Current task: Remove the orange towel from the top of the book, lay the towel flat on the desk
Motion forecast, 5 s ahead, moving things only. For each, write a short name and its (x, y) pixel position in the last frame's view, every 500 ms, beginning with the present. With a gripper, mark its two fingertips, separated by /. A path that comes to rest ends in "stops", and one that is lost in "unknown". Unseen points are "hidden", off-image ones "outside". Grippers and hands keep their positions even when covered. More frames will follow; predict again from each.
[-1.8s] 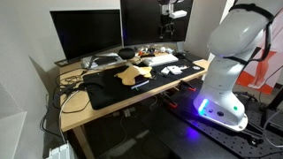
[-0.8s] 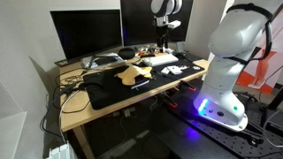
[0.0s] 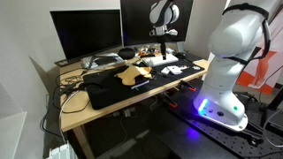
gripper: (165, 56)/(165, 59) (163, 60)/(163, 63) (163, 61)/(163, 63) (152, 65)/(153, 68) (149, 65)/(149, 67) (151, 65)/(150, 67) (150, 67)/(149, 69) (150, 72)/(149, 74) (150, 73)/(150, 73) (149, 69)/(149, 69) (144, 59)/(144, 59)

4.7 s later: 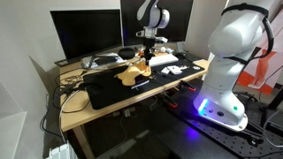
orange towel: (134, 73) (134, 69) (136, 63) (136, 66) (136, 68) (131, 71) (117, 73) (112, 72) (108, 71) (105, 73) (104, 76)
gripper: (147, 65)/(147, 65) (143, 54)/(143, 54) (145, 46)/(146, 47) (150, 40)/(150, 40) (145, 41)/(145, 41) (134, 48)/(134, 48) (117, 47)/(117, 48) (109, 48)/(109, 48) (108, 49)/(108, 49) (98, 56)/(98, 56) (97, 59)/(97, 59)

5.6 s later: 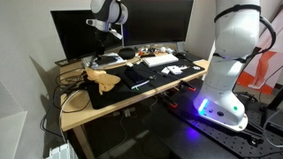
gripper: (97, 56)/(99, 60) (107, 55)/(112, 59) (111, 60)/(117, 63) (110, 66)/(115, 70) (111, 67)/(114, 71) (108, 68)/(108, 73) (103, 73)/(100, 80) (99, 72)/(94, 78) (99, 70)/(93, 76) (98, 72)/(92, 78) (95, 76)/(92, 79)

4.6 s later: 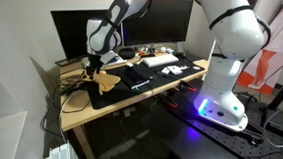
orange towel: (102, 80) (102, 80) (103, 80) (103, 80) (103, 79) (106, 77) (107, 76) (110, 75) (114, 73) (116, 73) (116, 75)
gripper: (97, 73)/(91, 79) (95, 77)/(93, 78) (94, 78)/(94, 78) (96, 73)/(95, 73) (103, 66)/(103, 66) (110, 62)/(110, 62) (116, 60)/(116, 60) (121, 55)/(121, 56) (125, 54)/(125, 54) (128, 56)/(128, 56) (131, 62)/(131, 62)

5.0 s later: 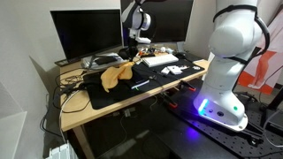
gripper: (131, 62)/(131, 62) (131, 63)/(130, 63) (132, 57)/(126, 58) (126, 59)/(120, 60) (115, 59)/(108, 60) (115, 59)/(106, 60) (116, 64)/(106, 66) (113, 67)/(103, 69) (109, 72)/(101, 73) (105, 73)/(103, 74) (103, 73)/(103, 73)

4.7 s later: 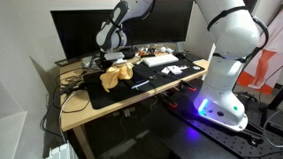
orange towel: (116, 76) (114, 76) (114, 76) (112, 76) (110, 75) stops
gripper: (104, 73)/(104, 73) (101, 72)/(101, 72) (99, 71)/(99, 71) (95, 69)/(95, 69) (91, 68)/(91, 68) (89, 68)/(88, 68) (89, 69)/(88, 69) (94, 70)/(87, 73) (98, 66)/(90, 70) (107, 71)/(104, 75) (117, 72)/(119, 75)

